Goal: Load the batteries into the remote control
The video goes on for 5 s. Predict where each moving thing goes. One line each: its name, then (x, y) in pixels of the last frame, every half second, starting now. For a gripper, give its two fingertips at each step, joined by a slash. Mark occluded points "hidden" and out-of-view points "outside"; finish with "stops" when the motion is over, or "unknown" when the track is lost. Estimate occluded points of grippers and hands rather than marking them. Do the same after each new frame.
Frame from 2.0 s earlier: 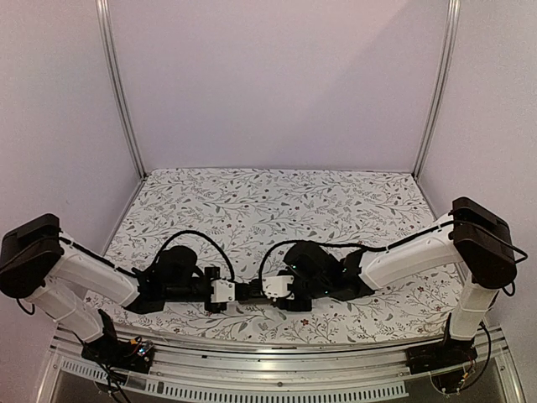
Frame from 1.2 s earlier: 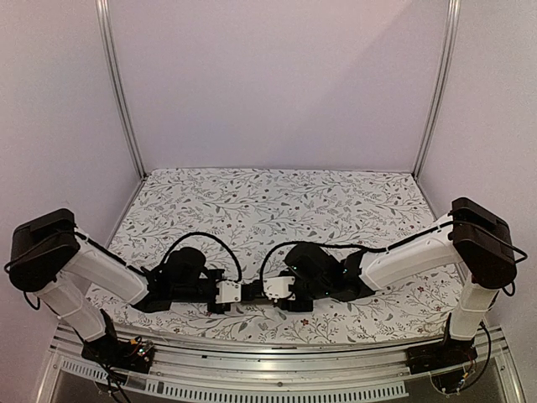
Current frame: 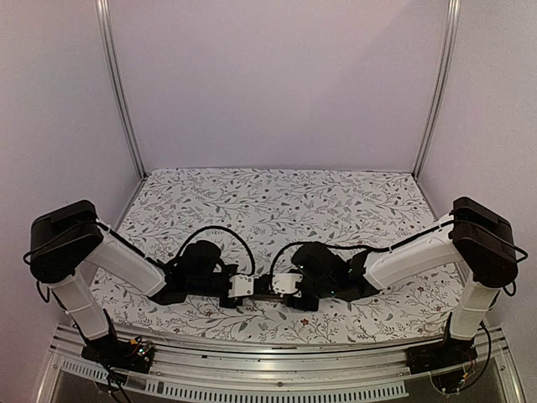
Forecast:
robot's left gripper: (262, 289)/(262, 291) (266, 286)/(266, 288) (266, 287)/(265, 288) (266, 286)/(265, 288) (266, 286)/(266, 288) (266, 285)/(266, 287) (266, 285)/(266, 287) (266, 283)/(265, 288) (264, 274)/(263, 291) (258, 289)/(255, 309) (252, 298)/(249, 316)
robot's right gripper: (281, 303)/(282, 286) (283, 301)/(285, 286) (283, 300)/(285, 286) (283, 302)/(285, 286) (283, 291)/(284, 285) (275, 288)/(277, 282) (270, 288)/(271, 284) (270, 287)/(271, 285) stops

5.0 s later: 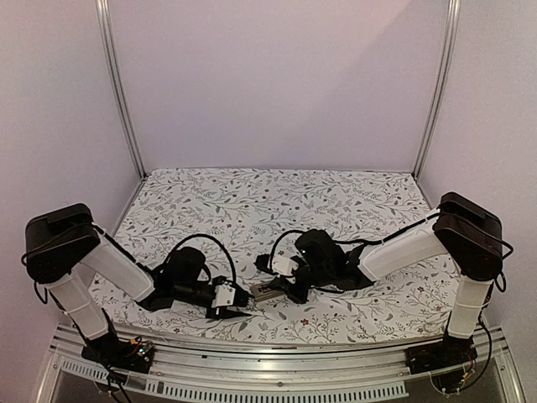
robot's left gripper: (252, 297)/(249, 314) (261, 282)/(260, 287) (262, 281)/(261, 286) (263, 286)/(263, 287) (266, 286)/(266, 286) (264, 251)/(264, 266) (213, 235)/(235, 258) (189, 232)/(210, 242) (192, 232)/(212, 244) (195, 237)/(214, 249) (197, 240)/(216, 253)
robot's right gripper: (271, 289)/(271, 289) (271, 288)/(271, 288) (272, 287)/(272, 287) (276, 289)/(276, 286) (280, 285)/(282, 281) (291, 236)/(313, 218) (305, 186)/(333, 192) (296, 249)/(321, 251) (293, 250)/(311, 246) (289, 238)/(300, 226) (297, 255)/(302, 246)

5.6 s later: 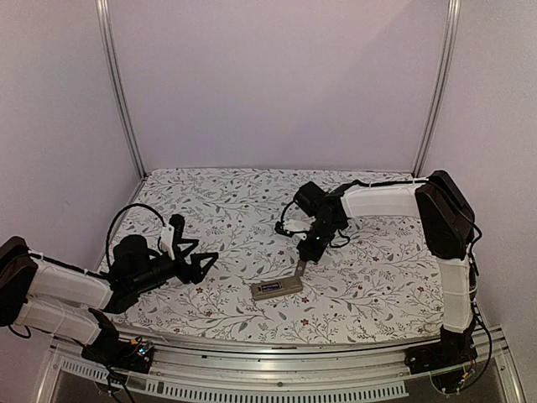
grey battery cover: (301, 267) (288, 254) (275, 242) (247, 241) (244, 234) (243, 235) (242, 225) (242, 203) (242, 202) (246, 207) (249, 211)
robot's left gripper: (198, 242)/(217, 255) (206, 244)/(223, 260) (227, 217)/(244, 252) (243, 225)/(253, 252) (244, 227)/(251, 244) (245, 231)/(249, 239) (244, 227)/(248, 235) (243, 200)/(248, 209) (243, 197)/(249, 205) (243, 196)/(248, 205) (240, 199)/(255, 236)
robot's right gripper: (302, 259)/(303, 258) (308, 246)/(309, 246) (296, 230)/(296, 230) (261, 234)/(262, 234) (258, 227)/(258, 227) (259, 227)/(259, 227) (254, 226)/(285, 221) (270, 184)/(283, 187) (249, 194)/(259, 194) (246, 198)/(246, 198) (260, 202)/(260, 202)

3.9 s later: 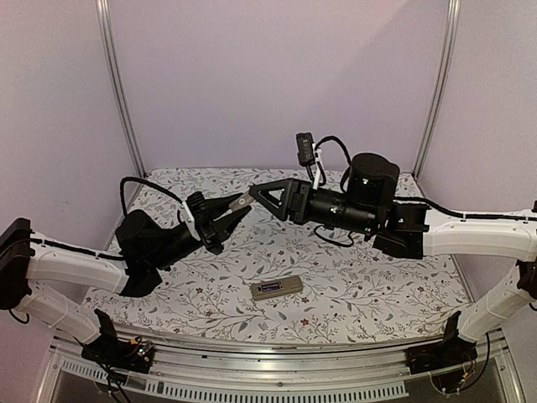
grey battery cover: (242, 201) (245, 206) (249, 210) (251, 218) (246, 239) (241, 247) (232, 267) (234, 271) (235, 275) stops
robot's left gripper: (243, 197)/(249, 206) (243, 196)/(248, 205) (239, 194)/(257, 231) (247, 230)/(245, 248) (247, 246)/(245, 254) (247, 250)/(247, 250) (242, 272)/(242, 272) (249, 276)/(249, 276) (249, 284)/(249, 284) stops
robot's right gripper: (250, 191)/(260, 192) (246, 198)/(247, 198) (257, 204)/(257, 204) (248, 224)/(249, 223) (246, 236)/(246, 236) (237, 251)/(247, 227) (248, 271)/(242, 228) (242, 290)/(230, 255) (240, 289)/(228, 261) (234, 297)/(221, 269) (233, 293)/(226, 278)

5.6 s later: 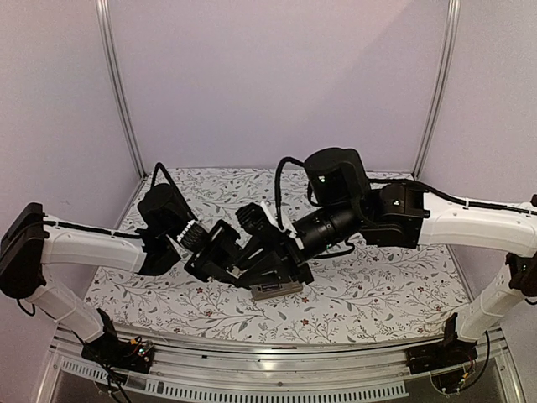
grey battery cover: (237, 270) (243, 250) (226, 279) (191, 285) (171, 280) (171, 280) (171, 280) (171, 280) (171, 280) (171, 275) (185, 270)
robot's left gripper: (259, 275)/(250, 286) (268, 252)/(247, 294) (236, 236)/(232, 272) (218, 228)/(219, 257) (160, 254)/(153, 270) (166, 267)/(155, 287) (163, 238)/(166, 250) (158, 263)/(167, 273) (162, 273)/(168, 277) (165, 272)/(166, 272) (193, 223)/(193, 224)
robot's right gripper: (234, 284)/(230, 273) (240, 261)/(239, 251) (265, 246)/(267, 243) (270, 250)/(274, 244) (265, 256)/(283, 235) (262, 254)/(279, 235) (261, 255)/(279, 236) (255, 265)/(279, 241) (255, 266)/(280, 243) (256, 266)/(281, 242) (248, 250)/(262, 220)

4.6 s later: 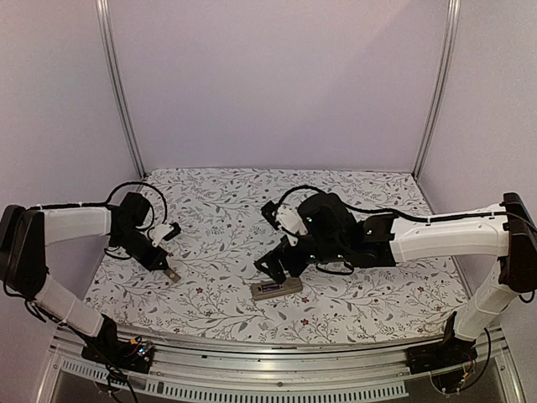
grey battery cover: (171, 274) (187, 269) (203, 264) (214, 260) (216, 258) (231, 262) (249, 267) (268, 273) (268, 278) (266, 282) (266, 284)
robot's left gripper: (166, 267)/(167, 267) (197, 233)/(197, 233) (206, 248)/(206, 248) (206, 255)/(206, 255) (208, 252)/(208, 253) (203, 244)/(215, 261) (211, 228)/(217, 261) (221, 255)/(223, 277) (223, 277)/(225, 298) (224, 276)/(226, 299) (226, 279)/(228, 302)
robot's right gripper: (256, 265)/(281, 242) (245, 249)/(257, 217) (226, 275)/(227, 240) (209, 281)/(207, 257) (213, 276)/(212, 255) (214, 269)/(213, 258) (249, 265)/(250, 255) (269, 281)/(270, 272) (267, 285)/(267, 277) stops

